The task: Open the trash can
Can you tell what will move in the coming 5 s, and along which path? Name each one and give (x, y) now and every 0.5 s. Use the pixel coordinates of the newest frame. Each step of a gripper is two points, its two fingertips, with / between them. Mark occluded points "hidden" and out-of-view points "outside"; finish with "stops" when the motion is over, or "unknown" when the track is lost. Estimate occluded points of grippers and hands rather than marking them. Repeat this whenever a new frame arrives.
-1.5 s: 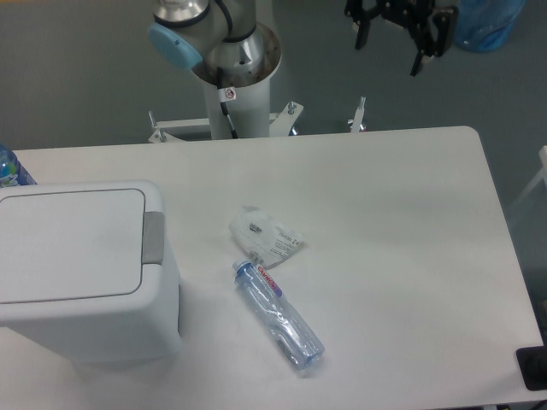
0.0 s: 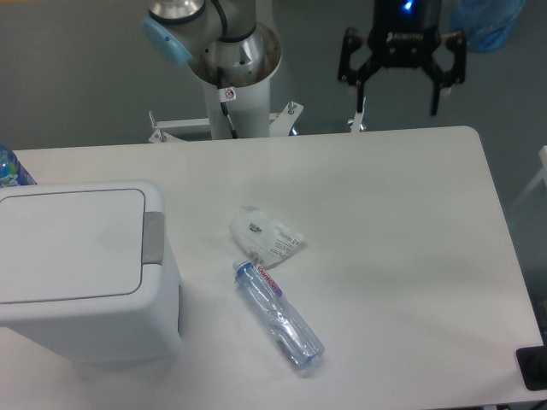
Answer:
white trash can lid: (68, 245) (68, 245) (68, 245) (68, 245) (68, 245) (68, 245) (68, 245) (68, 245) (68, 245) (58, 241) (28, 229)
gripper: (419, 146)/(353, 142) (375, 196)/(310, 195) (334, 232)/(269, 235) (290, 248)/(224, 250) (262, 259)/(196, 261) (241, 267)/(175, 268) (231, 268)/(165, 269) (222, 271)/(157, 270) stops

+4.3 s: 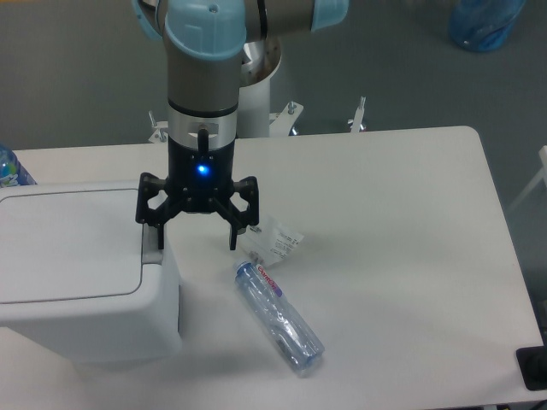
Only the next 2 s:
white trash can lid: (68, 245) (38, 233) (9, 220) (4, 236) (4, 237)
gripper: (220, 273)/(154, 272) (219, 273)/(154, 272) (219, 273)/(154, 272) (223, 277)/(154, 276) (309, 267)/(237, 269)

